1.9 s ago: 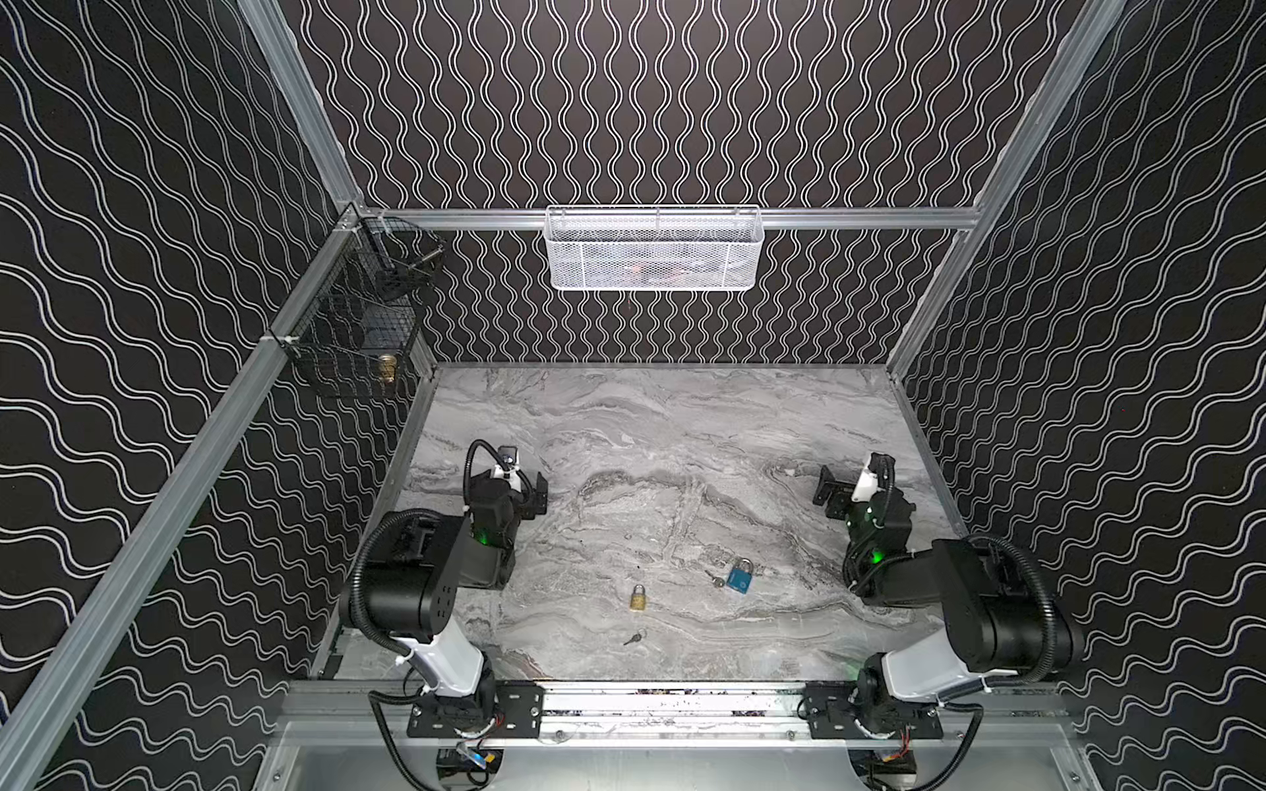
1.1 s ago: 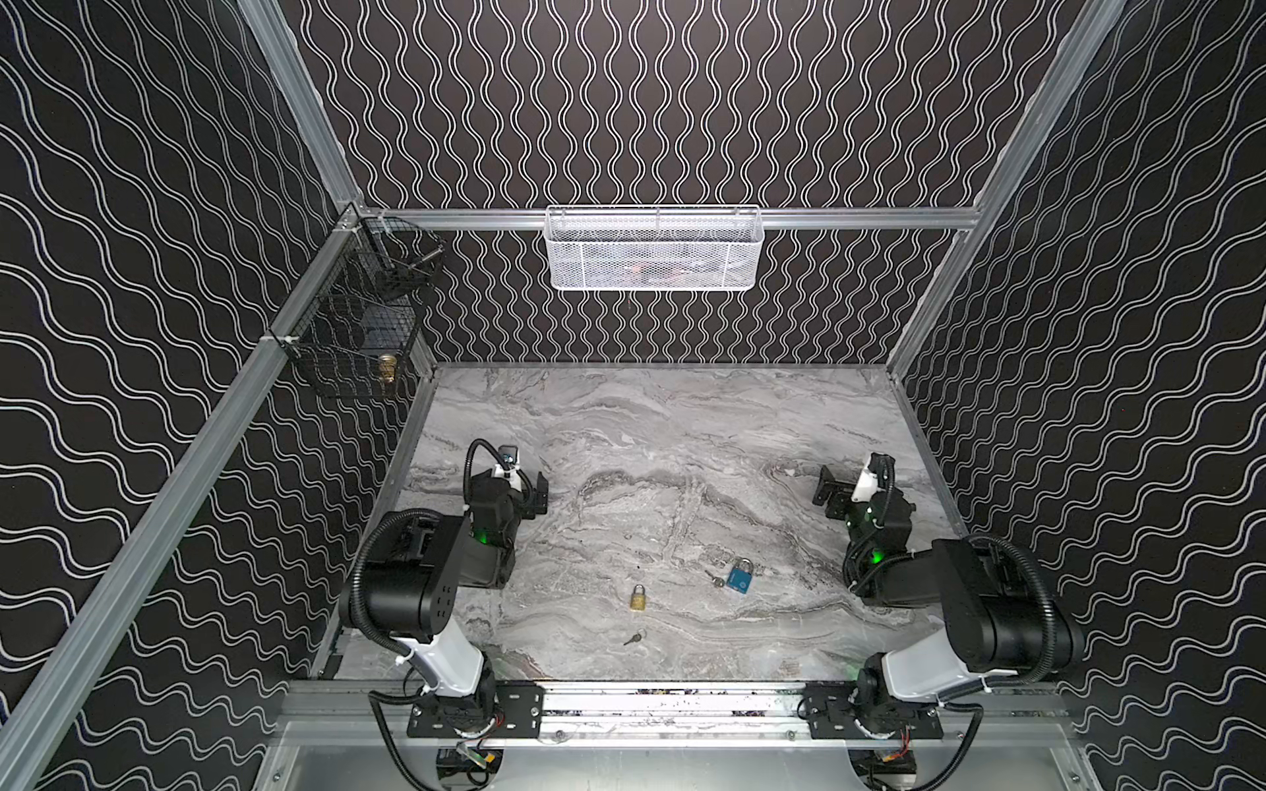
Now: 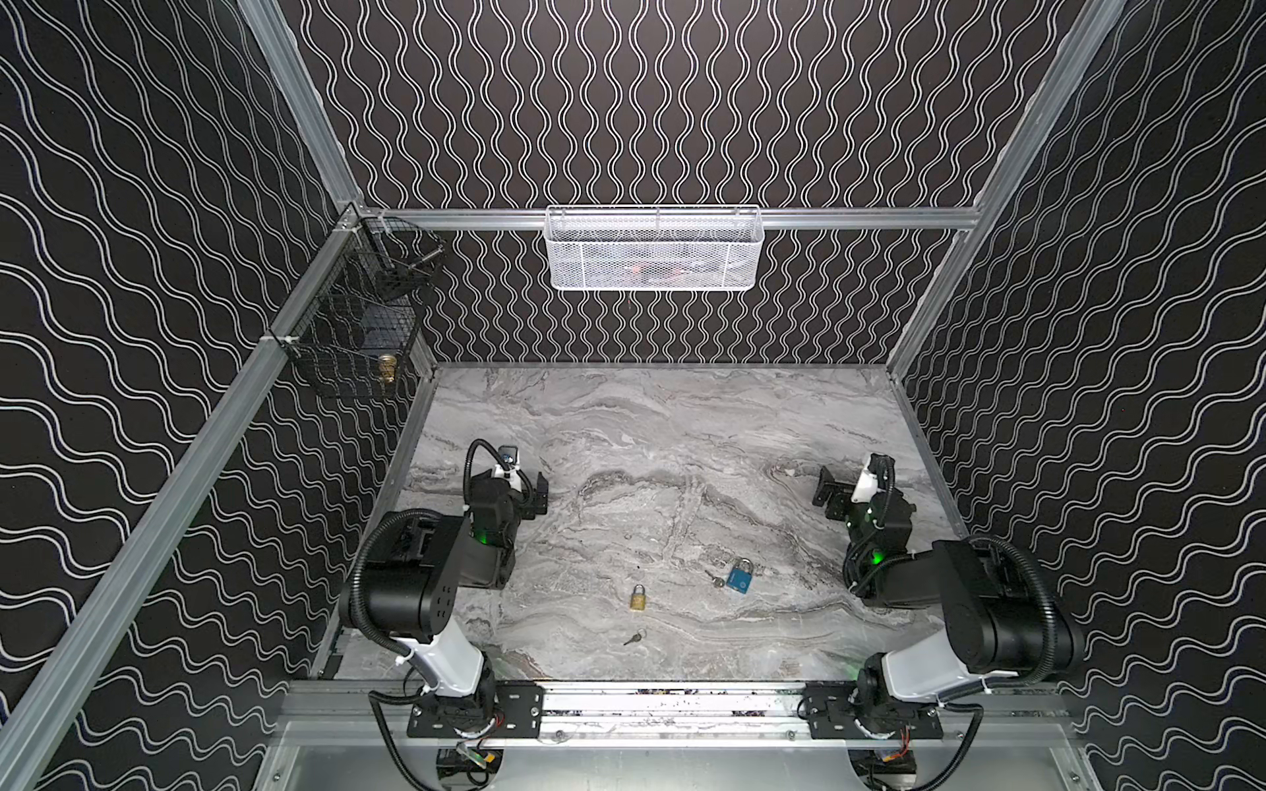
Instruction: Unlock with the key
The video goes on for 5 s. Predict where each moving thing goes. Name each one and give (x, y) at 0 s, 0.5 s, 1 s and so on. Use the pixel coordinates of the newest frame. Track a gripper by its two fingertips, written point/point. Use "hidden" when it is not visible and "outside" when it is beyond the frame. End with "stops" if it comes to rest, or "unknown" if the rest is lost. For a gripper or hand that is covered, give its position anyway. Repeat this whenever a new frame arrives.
small metal key: (633, 639) (633, 639) (633, 639) (633, 639) (633, 639) (633, 639) (633, 639) (633, 639) (633, 639) (634, 637) (637, 609)
robot's left gripper: (493, 472)/(539, 474) (485, 457)/(533, 458) (459, 460)/(507, 443) (480, 486)/(521, 462) (534, 532)/(572, 510) (562, 562)/(603, 542) (554, 575)/(594, 551) (547, 578)/(589, 553) (544, 581)/(586, 555) (544, 580)/(586, 555) (555, 574)/(594, 548)
robot's right gripper: (824, 469)/(873, 476) (833, 439)/(882, 448) (855, 439)/(894, 468) (786, 458)/(825, 478) (689, 546)/(727, 537) (661, 630)/(687, 607) (647, 637)/(661, 622) (643, 636)/(653, 624) (636, 640)/(641, 634) (642, 636)/(642, 636) (645, 607)/(645, 606)

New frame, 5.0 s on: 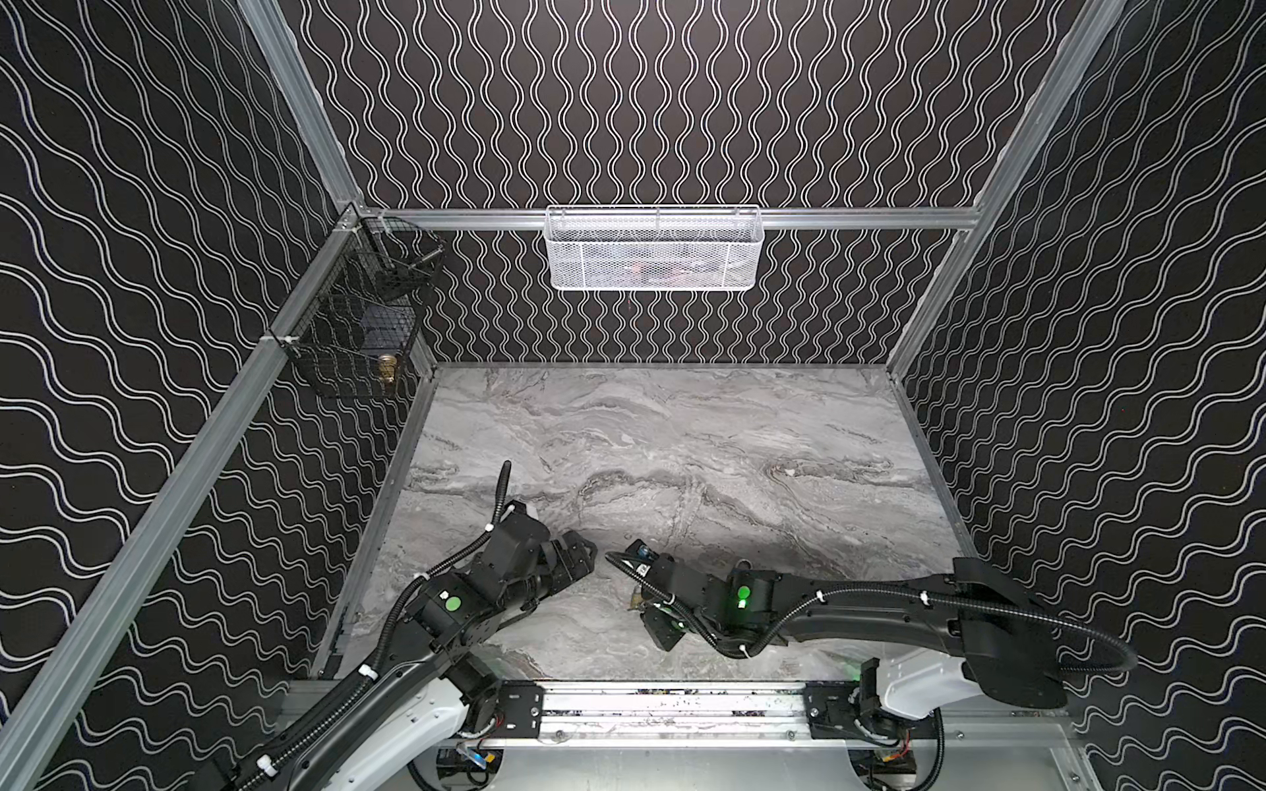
small metal key: (637, 609) (645, 570) (650, 555) (649, 552) (649, 550) (649, 550) (649, 537) (649, 529) stops
robot's left gripper: (555, 574)/(594, 548) (598, 561)/(622, 548) (631, 553)/(647, 545) (642, 549)/(648, 545) (650, 545)/(650, 544) (647, 544)/(647, 544) (645, 529)/(646, 529) (646, 520)/(646, 520) stops
robot's right gripper: (645, 607)/(645, 606) (650, 568)/(650, 568) (660, 553)/(660, 553) (658, 552)/(658, 552) (659, 554)/(659, 554) (655, 550)/(671, 541) (660, 554)/(680, 529) (649, 537)/(667, 512) (650, 531)/(661, 514) (654, 524)/(659, 518) (656, 520)/(657, 519)

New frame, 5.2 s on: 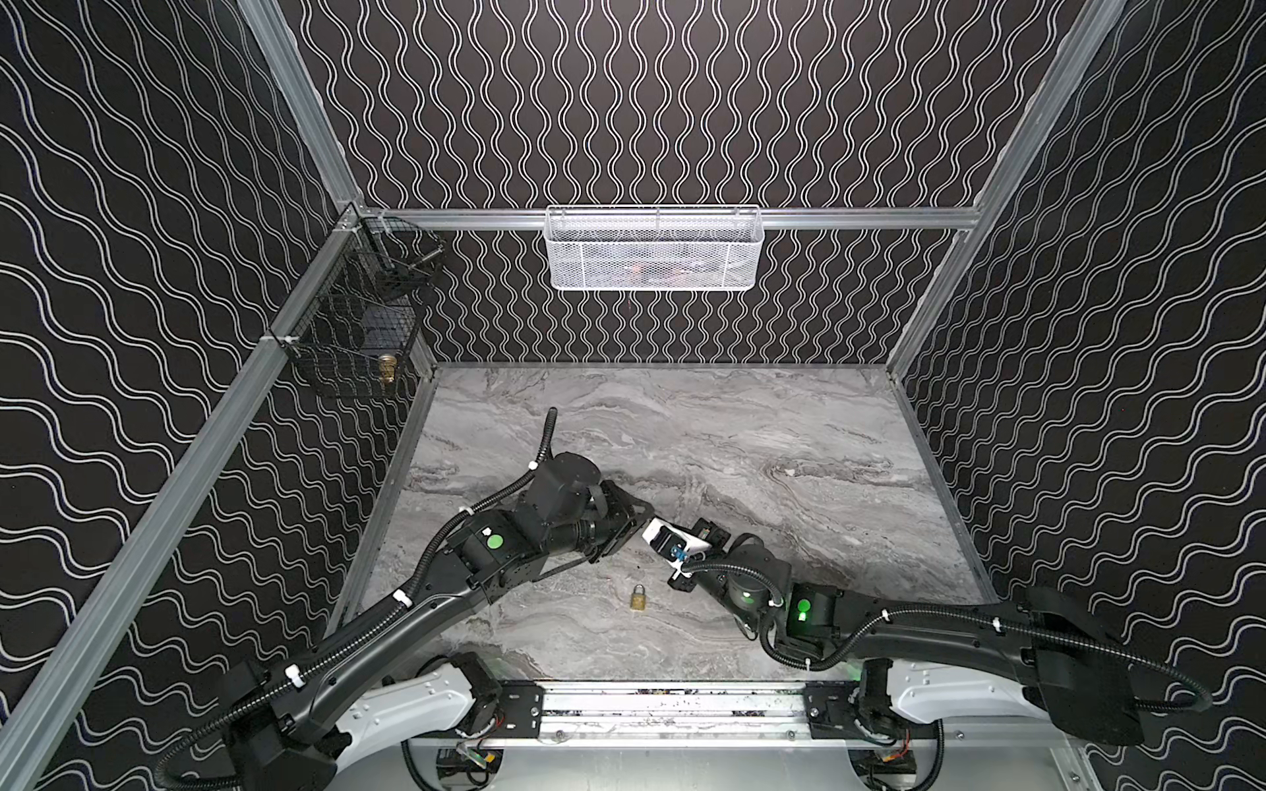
robot's left gripper: (644, 516)/(651, 507) (613, 480)/(632, 466) (629, 488)/(643, 485) (657, 500)/(664, 501) (671, 504)/(671, 504) (668, 499)/(668, 499) (667, 495)/(667, 495) stops
robot's right gripper: (655, 519)/(655, 518) (661, 519)/(662, 518) (655, 544)/(655, 543) (656, 538)/(656, 537) (658, 533)/(658, 532) (667, 530)/(669, 521) (668, 518)/(672, 510) (671, 512)/(675, 504) (663, 515)/(665, 511) stops

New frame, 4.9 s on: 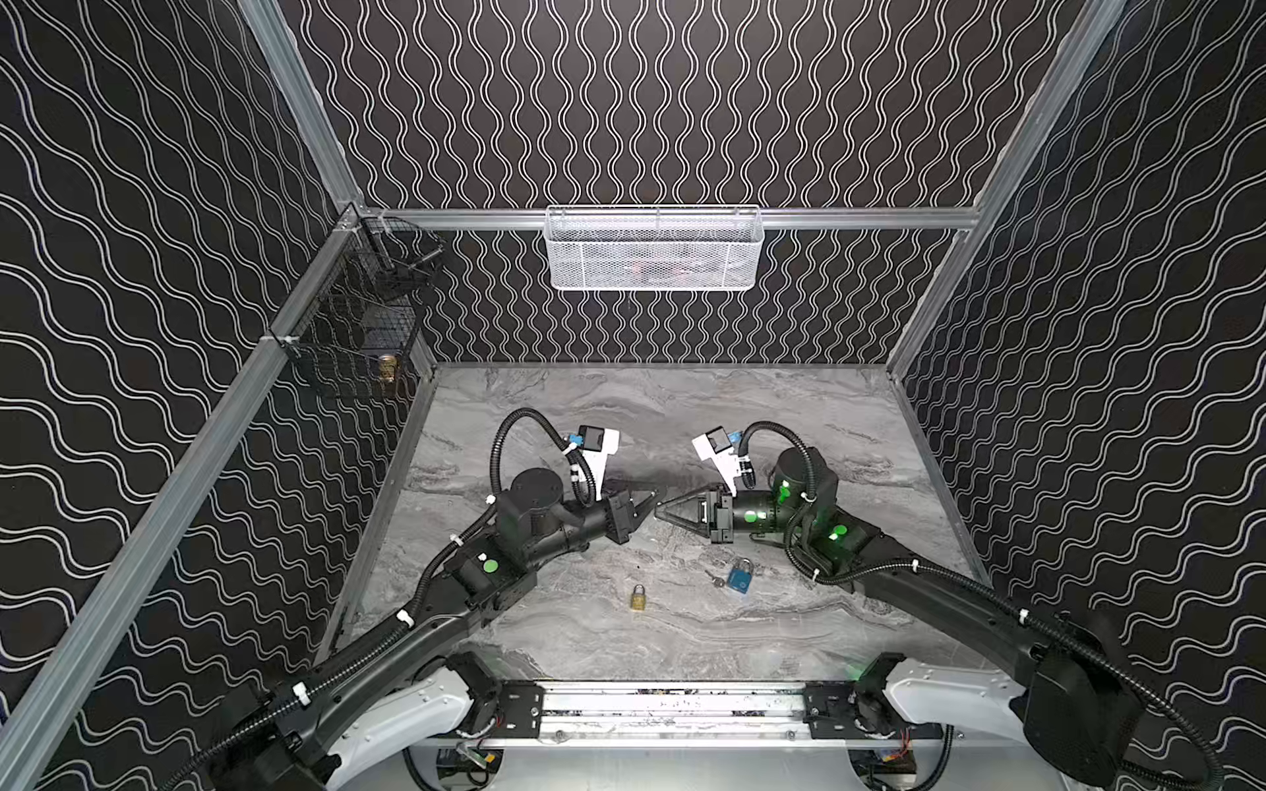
small metal key: (655, 504) (663, 511) (674, 532) (690, 569) stops
robot's left gripper: (664, 487)/(664, 487) (648, 483)/(665, 486) (613, 535)/(642, 527) (619, 587)/(656, 584) (626, 601)/(656, 598) (633, 605)/(657, 601) (632, 612)/(649, 608) (627, 610)/(650, 605) (628, 609)/(649, 606) (630, 608)/(645, 606) (634, 601)/(646, 599)
robot's right gripper: (656, 511)/(656, 511) (662, 512)/(662, 511) (679, 542)/(679, 542) (695, 585)/(695, 585) (703, 584)/(703, 584) (704, 581)/(704, 581) stops

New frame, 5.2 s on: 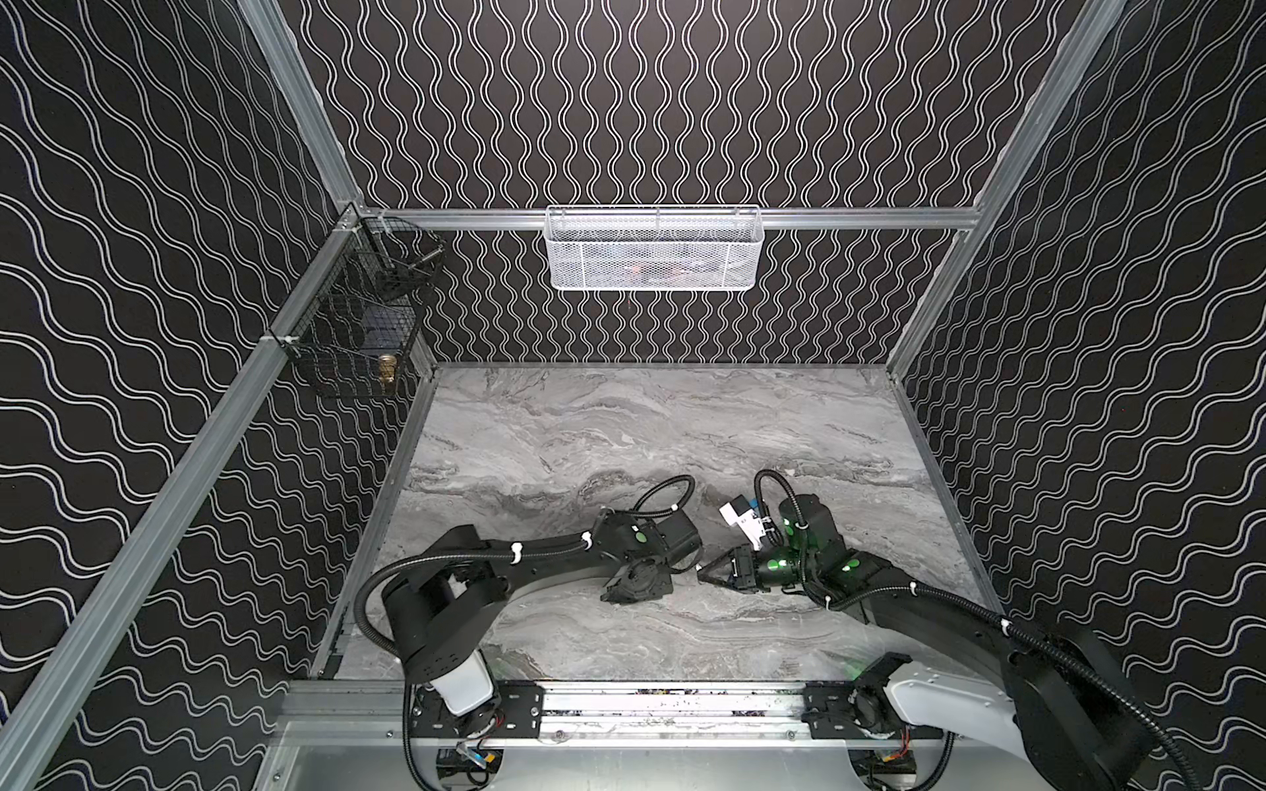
small metal key: (696, 570) (673, 577) (654, 581) hidden hidden hidden hidden hidden hidden hidden hidden
robot's left gripper: (636, 590)/(648, 588) (633, 564)/(645, 559) (640, 554)/(651, 549) (640, 553)/(651, 548) (642, 553)/(653, 547) (643, 551)/(655, 545) (649, 551)/(660, 544) (651, 545)/(662, 539) stops
robot's right gripper: (699, 575)/(699, 575) (680, 593)/(681, 593) (655, 588)/(655, 588) (652, 575)/(652, 575) (650, 571)/(650, 571) (654, 564)/(655, 564) (654, 563)/(655, 563) (659, 556)/(659, 556) stops

